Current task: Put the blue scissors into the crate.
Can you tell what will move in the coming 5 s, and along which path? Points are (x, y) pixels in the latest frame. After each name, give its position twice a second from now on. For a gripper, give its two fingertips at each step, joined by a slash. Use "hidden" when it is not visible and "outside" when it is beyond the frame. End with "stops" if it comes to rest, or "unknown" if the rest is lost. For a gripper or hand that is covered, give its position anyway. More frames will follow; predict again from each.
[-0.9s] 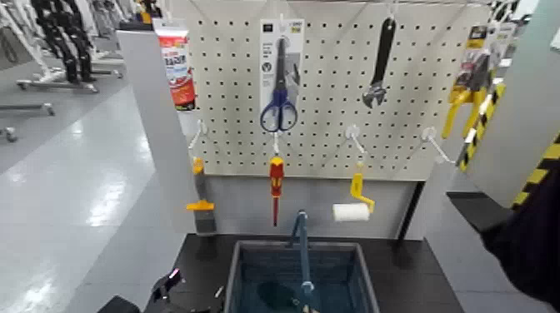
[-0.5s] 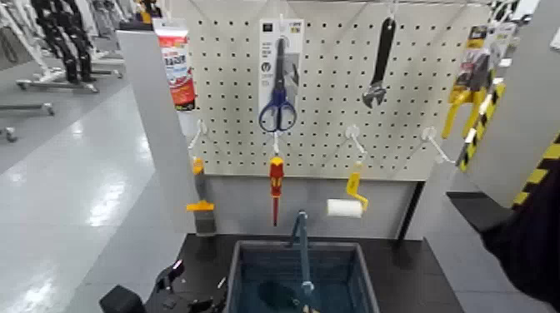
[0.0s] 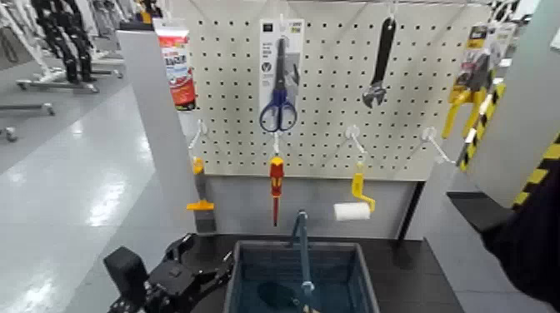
blue scissors on white card: (280, 75) (280, 75) (280, 75) (280, 75) (280, 75) (280, 75) (280, 75) (277, 72) (277, 67) (277, 63) (277, 90)
robot's left gripper: (194, 241)/(232, 258) (210, 203)/(243, 223) (219, 166)/(250, 188) (230, 135)/(260, 159) (246, 104)/(276, 131) (257, 84)/(286, 112) (269, 74)/(289, 94) (280, 77)/(282, 78) (280, 75)/(281, 76) (282, 59)/(283, 60) (291, 52)/(292, 53)

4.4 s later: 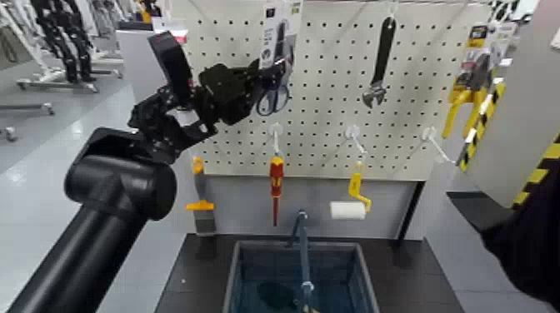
blue scissors on white card: (277, 58) (277, 85) (277, 111) (277, 141) (275, 183) (272, 225) (273, 262) (279, 298) (280, 305) stops
robot's left gripper: (281, 64)/(282, 65) (290, 52)/(291, 53) (296, 80)/(297, 81) (278, 148)/(279, 149) (273, 194)/(274, 195) (276, 231)/(277, 232) (274, 248)/(277, 250) (262, 241)/(280, 256) (249, 235)/(276, 260) (226, 248)/(263, 271) (189, 284)/(236, 306)

